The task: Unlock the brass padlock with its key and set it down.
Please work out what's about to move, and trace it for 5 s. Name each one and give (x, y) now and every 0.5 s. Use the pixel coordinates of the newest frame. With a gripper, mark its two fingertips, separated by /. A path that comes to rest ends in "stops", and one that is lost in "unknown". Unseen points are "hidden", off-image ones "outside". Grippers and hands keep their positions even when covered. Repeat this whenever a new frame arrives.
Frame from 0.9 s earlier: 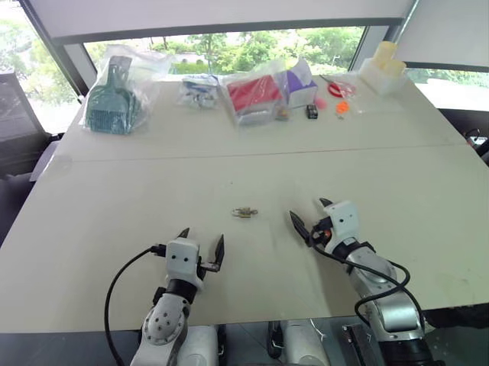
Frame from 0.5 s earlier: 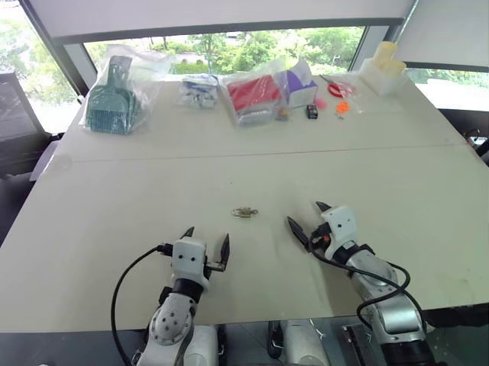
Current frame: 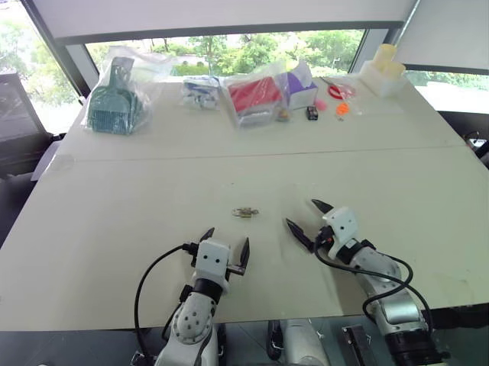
brass padlock with key: (245, 213) (248, 213) (244, 213) (240, 212) (242, 203) (243, 193) (244, 185) (245, 183) (244, 190) (242, 190) (239, 189)
left gripper: (214, 227)/(248, 237) (244, 230)/(271, 251) (233, 212)/(246, 238) (222, 194)/(220, 224) (235, 189)/(234, 213) (238, 185)/(238, 201) (242, 180)/(243, 191) (244, 179)/(245, 190) (245, 185)/(245, 197) (244, 185)/(243, 197) (238, 185)/(239, 197)
right gripper: (286, 218)/(311, 199) (285, 226)/(308, 205) (282, 228)/(301, 202) (280, 230)/(295, 199) (275, 227)/(287, 193) (270, 215)/(279, 179) (262, 203)/(267, 167) (252, 190)/(253, 175) (251, 192)/(251, 189) (250, 192)/(249, 183) (246, 193)/(244, 162)

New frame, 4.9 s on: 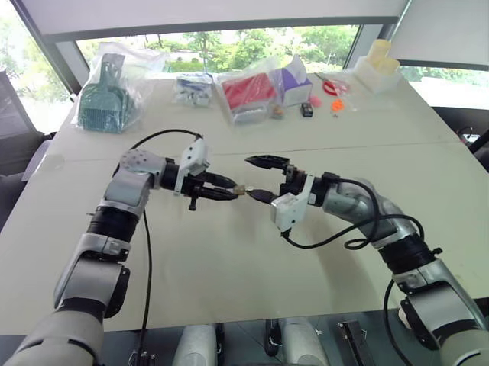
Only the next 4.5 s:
left gripper: (237, 185)/(238, 197) (242, 185)/(243, 197) (241, 184)/(241, 196) (239, 183)/(240, 194) (235, 176)/(236, 187) (229, 168)/(231, 176) (229, 171)/(231, 176) (231, 186)/(232, 187) (228, 185)/(229, 186) (212, 193)/(212, 195)
right gripper: (246, 191)/(244, 159) (245, 201)/(240, 173) (242, 197)/(237, 180) (239, 194)/(234, 186) stops

